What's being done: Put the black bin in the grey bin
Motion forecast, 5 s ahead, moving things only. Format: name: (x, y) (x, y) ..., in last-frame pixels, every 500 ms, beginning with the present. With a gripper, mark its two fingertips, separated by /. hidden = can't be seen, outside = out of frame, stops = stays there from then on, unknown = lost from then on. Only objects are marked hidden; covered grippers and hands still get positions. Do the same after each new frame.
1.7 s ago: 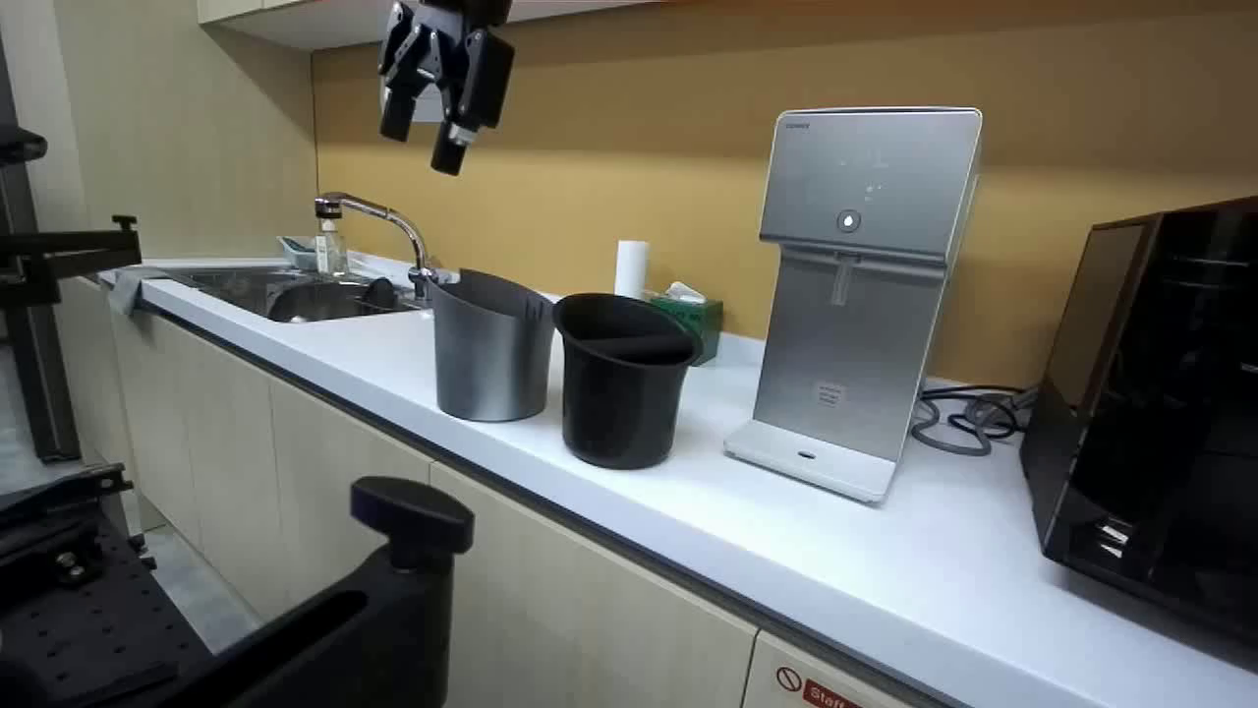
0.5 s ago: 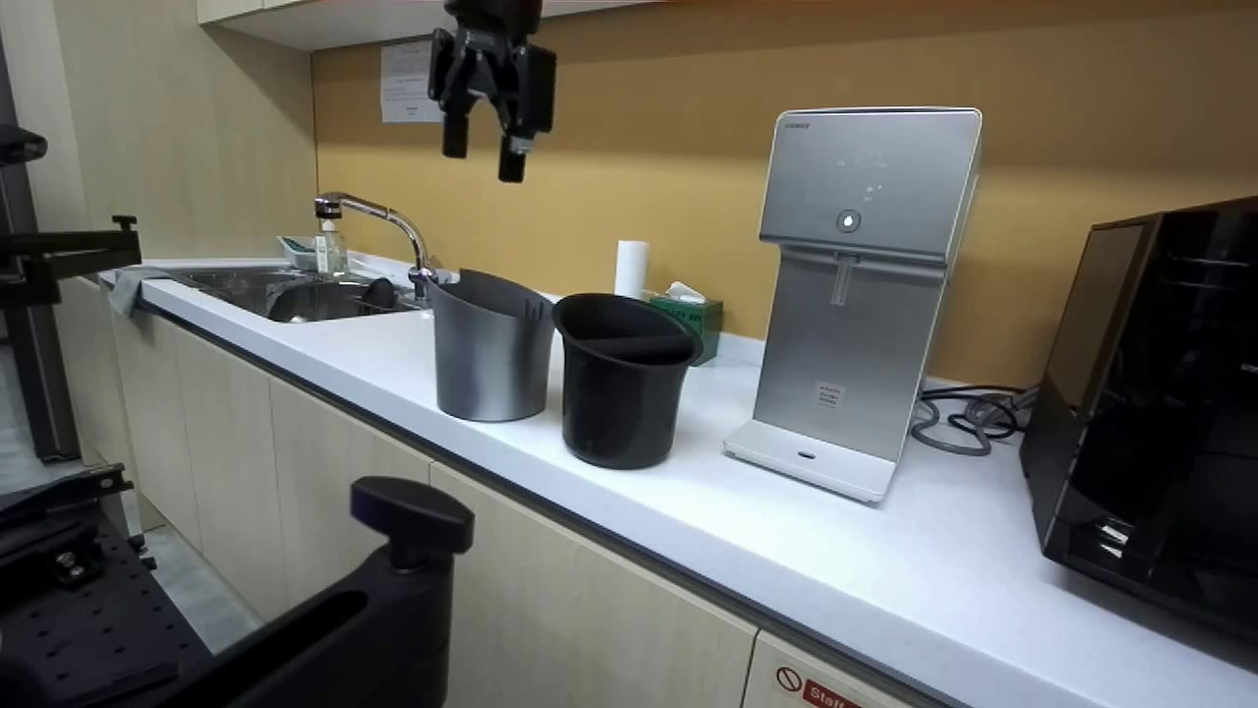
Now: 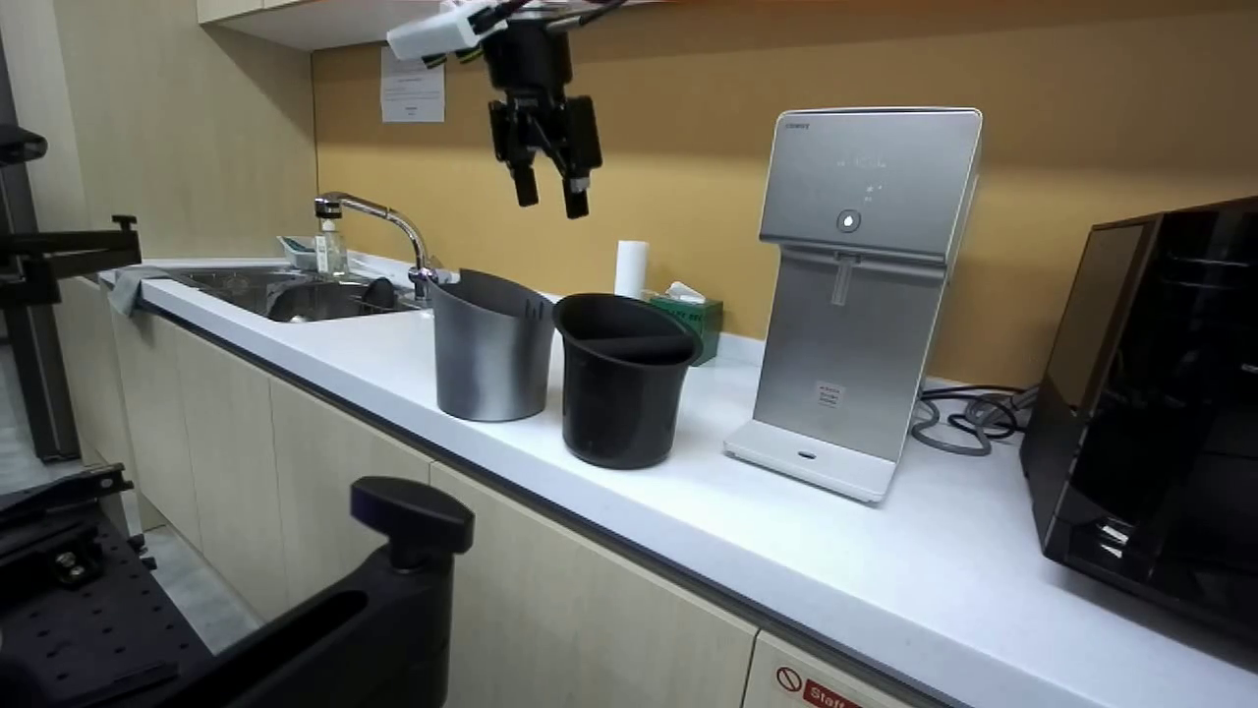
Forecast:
black bin: (625, 380) (625, 380) (625, 380) (625, 380) (625, 380) (625, 380) (625, 380) (625, 380) (623, 382) (618, 376) (624, 347)
black two-finger gripper: (529, 205)/(578, 216) (545, 232)/(587, 242) (576, 252)/(615, 263) (608, 272)/(646, 284) (633, 305)/(664, 319) (613, 320)/(646, 331) (599, 324)/(638, 339) (590, 332)/(629, 351) (584, 344)/(625, 366) (604, 352)/(621, 362) (624, 330)/(638, 339)

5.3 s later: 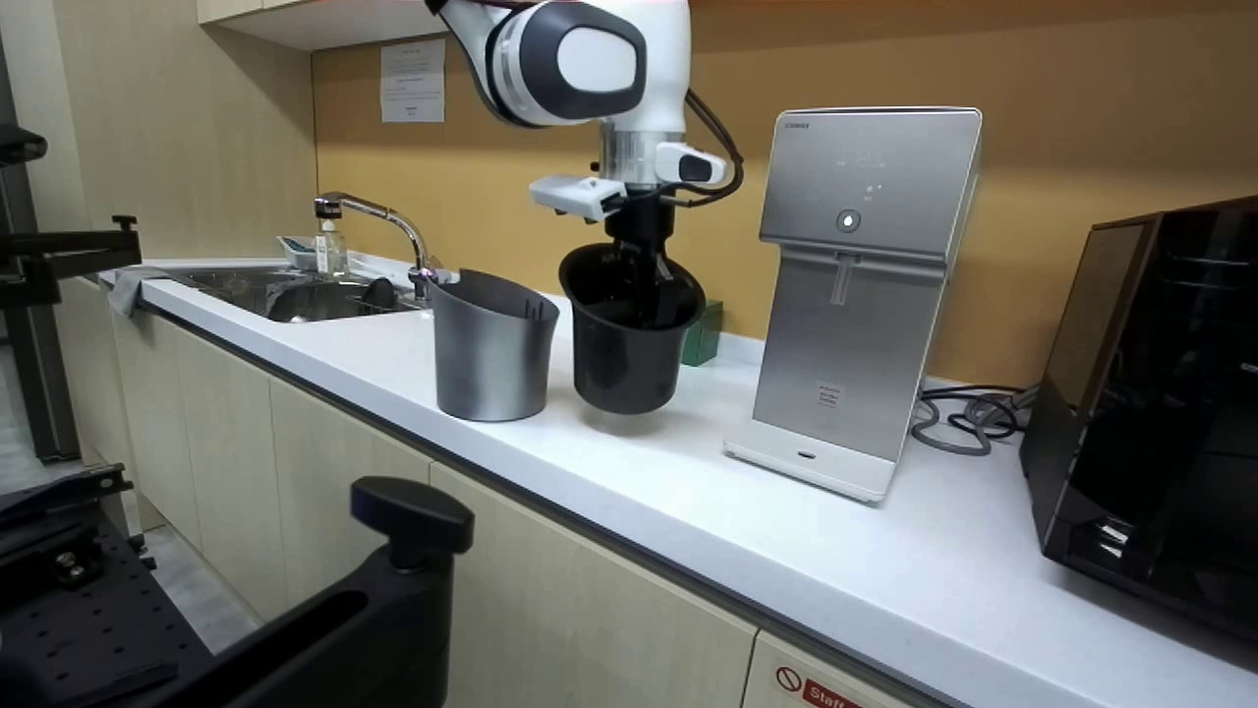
black bin: (629, 326) (606, 261) (561, 204) (535, 188) (506, 210) (494, 224) (495, 233) (493, 245) (489, 260) (484, 278) (481, 302)
black two-finger gripper: (637, 315)/(651, 323) (612, 248)/(627, 255) (568, 190)/(583, 195) (545, 175)/(560, 179) (518, 195)/(533, 199) (504, 208)/(520, 212) (502, 217)/(519, 220) (499, 227)/(517, 229) (494, 236)/(512, 238) (490, 249)/(507, 251) (485, 271)/(503, 273)

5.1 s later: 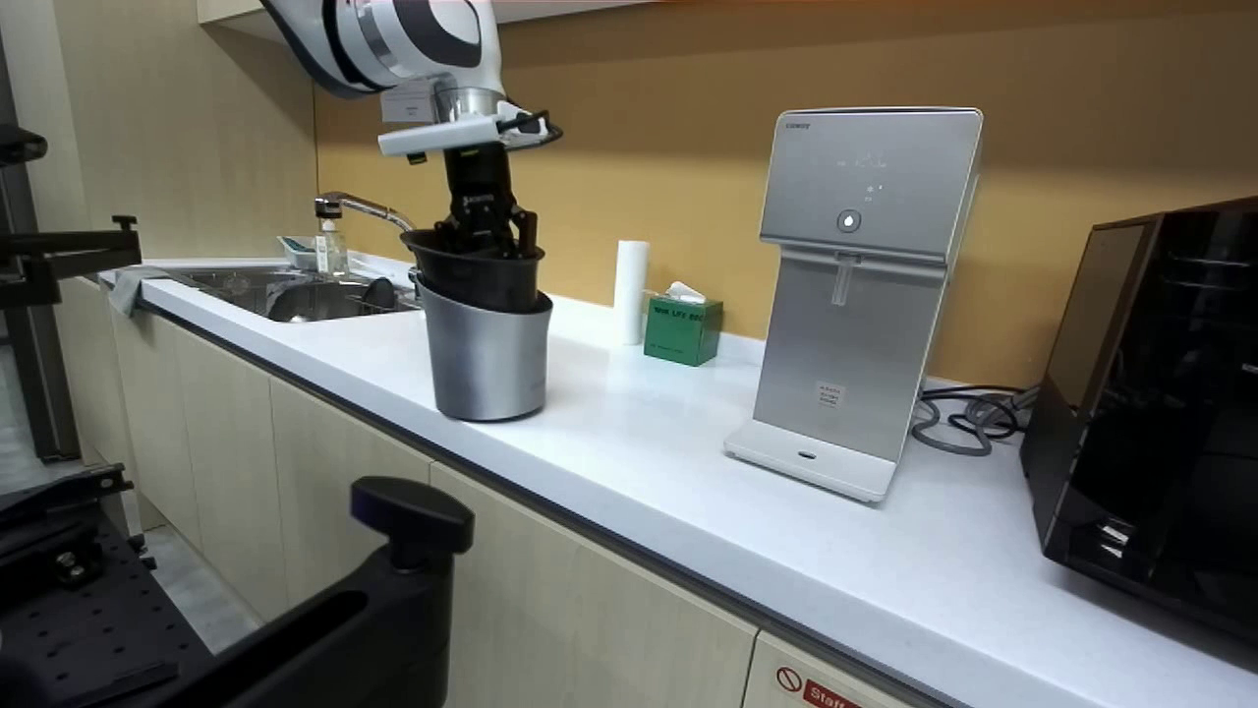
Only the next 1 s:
black bin: (480, 309) (489, 333) (491, 340)
black two-finger gripper: (484, 277)/(501, 279) (480, 277)/(519, 279) (480, 250)/(536, 250)

